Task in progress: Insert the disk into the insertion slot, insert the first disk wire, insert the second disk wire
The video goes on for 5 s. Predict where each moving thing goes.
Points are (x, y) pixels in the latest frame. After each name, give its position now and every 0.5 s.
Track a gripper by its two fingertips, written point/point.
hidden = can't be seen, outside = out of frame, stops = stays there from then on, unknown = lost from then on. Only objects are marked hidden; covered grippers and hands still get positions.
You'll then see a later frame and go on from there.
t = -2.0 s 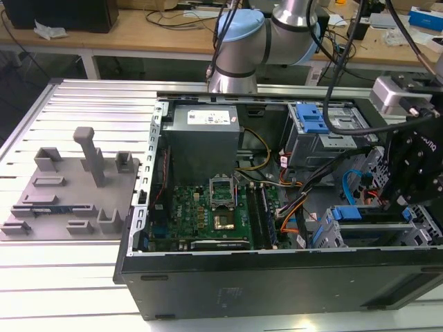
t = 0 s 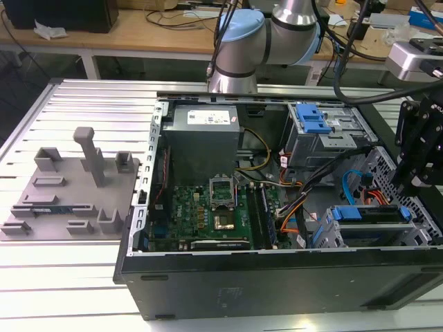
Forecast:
gripper: (401, 183)/(409, 194) (401, 182)/(408, 193) (401, 182)/(408, 193) (396, 176)/(404, 186) (387, 169)/(395, 178) (370, 172)/(377, 180) (368, 174)/(374, 182) (367, 174)/(373, 183) (369, 178)/(371, 181) (372, 185)/(374, 188) (375, 189)/(377, 192)

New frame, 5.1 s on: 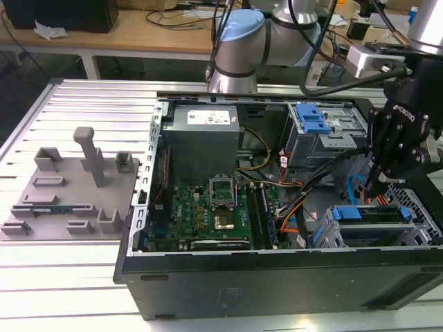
gripper: (375, 190)/(377, 193) (375, 191)/(376, 194) (373, 191)/(375, 194) (374, 191)/(376, 194) (374, 191)/(375, 195) (375, 194)/(377, 197) (376, 197)/(378, 200) (378, 198)/(379, 201) stops

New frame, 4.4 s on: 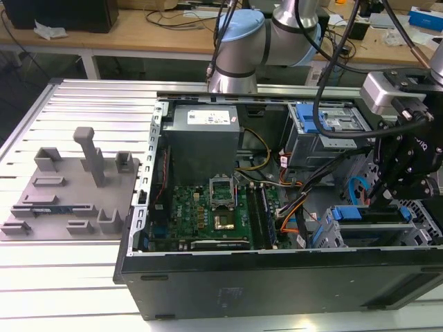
gripper: (379, 200)/(381, 204) (379, 201)/(381, 204) (380, 201)/(382, 204) (380, 201)/(382, 205) (380, 202)/(382, 205) (379, 202)/(381, 206) (379, 204)/(381, 207) (377, 206)/(379, 210) (376, 206)/(379, 213) (382, 196)/(387, 204) (395, 179)/(400, 187)

